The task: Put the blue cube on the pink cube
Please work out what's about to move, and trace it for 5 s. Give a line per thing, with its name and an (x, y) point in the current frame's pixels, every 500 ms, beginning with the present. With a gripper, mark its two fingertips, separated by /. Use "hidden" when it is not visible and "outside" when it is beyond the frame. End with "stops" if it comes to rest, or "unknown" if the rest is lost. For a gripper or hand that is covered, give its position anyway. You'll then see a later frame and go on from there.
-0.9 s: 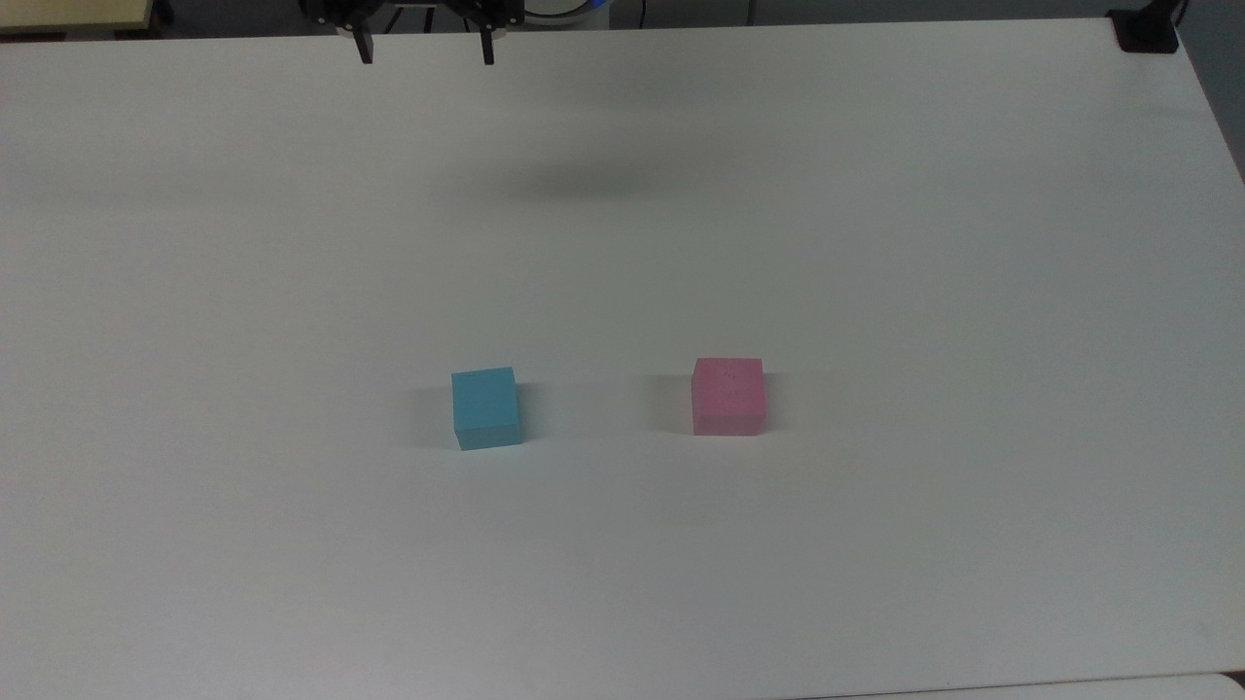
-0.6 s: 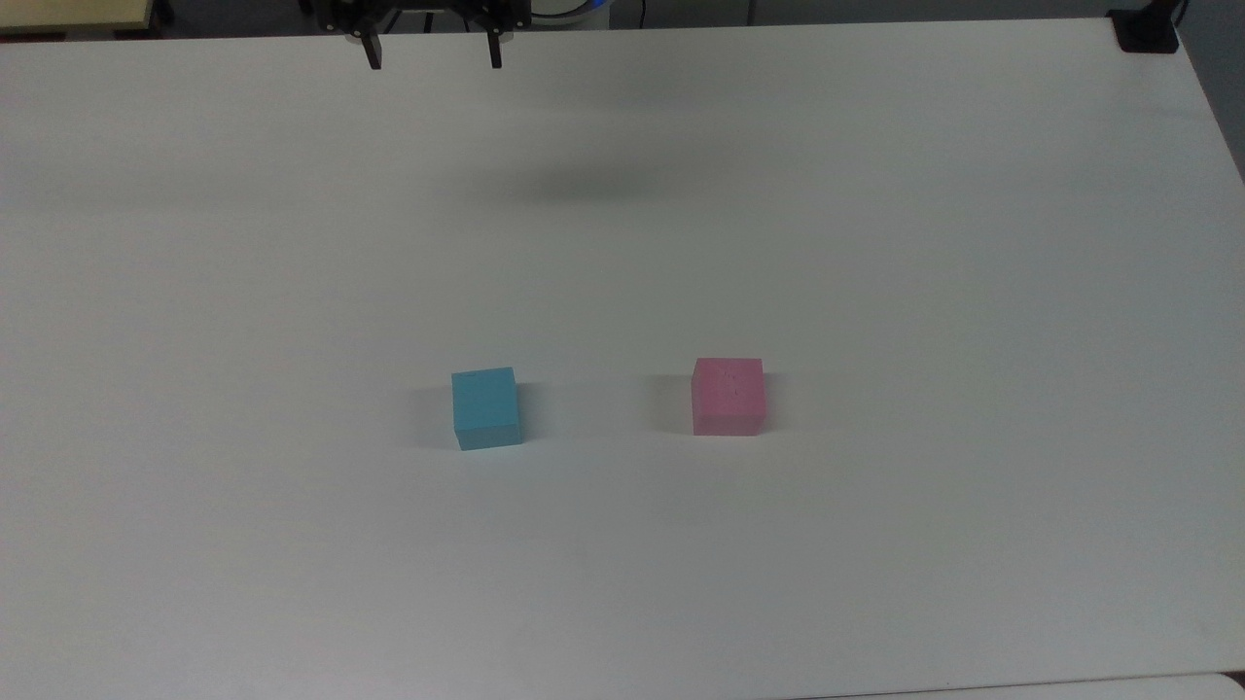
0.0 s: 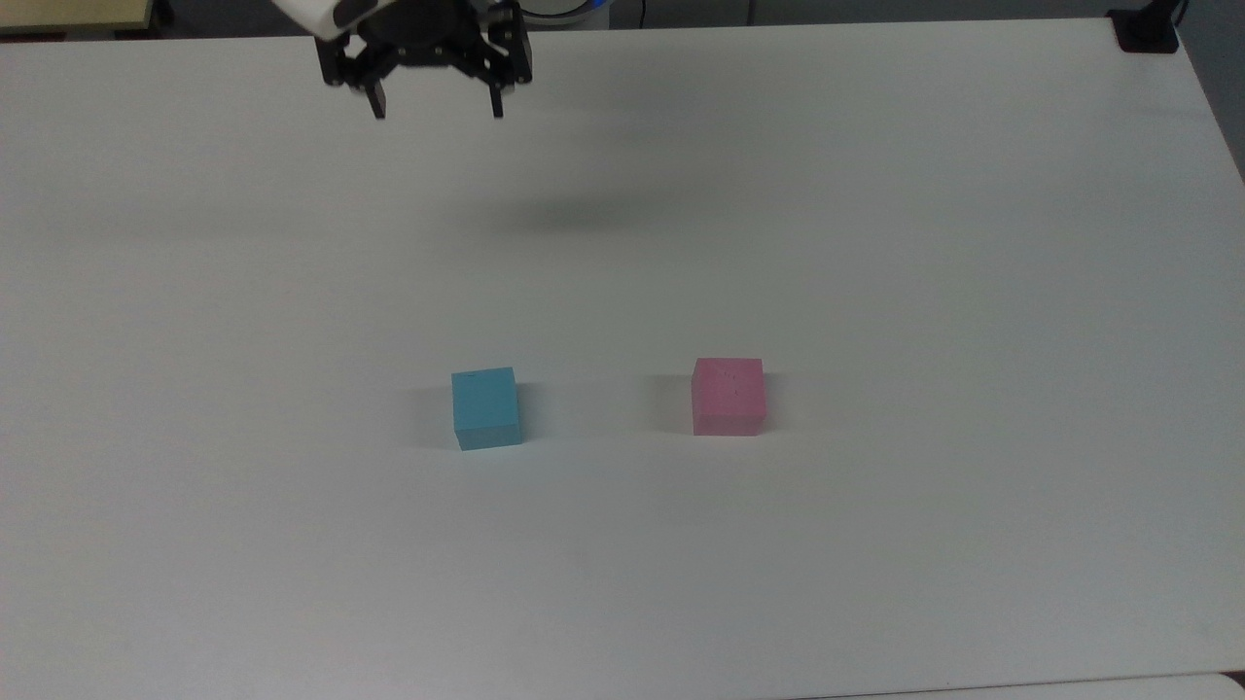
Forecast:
blue cube: (486, 408) (486, 408) (484, 410) (486, 405) (513, 372) (658, 361) (738, 361) (735, 365) (727, 370) stops
gripper: (387, 113)/(494, 112) (402, 309)/(499, 308) (429, 387)/(517, 385) (452, 413)/(518, 413) (485, 362)/(547, 360) (660, 347)/(717, 345) (706, 364)/(761, 363) (706, 366)/(762, 368) (691, 374)/(763, 378) (632, 321)/(733, 331) (402, 88)/(509, 102)

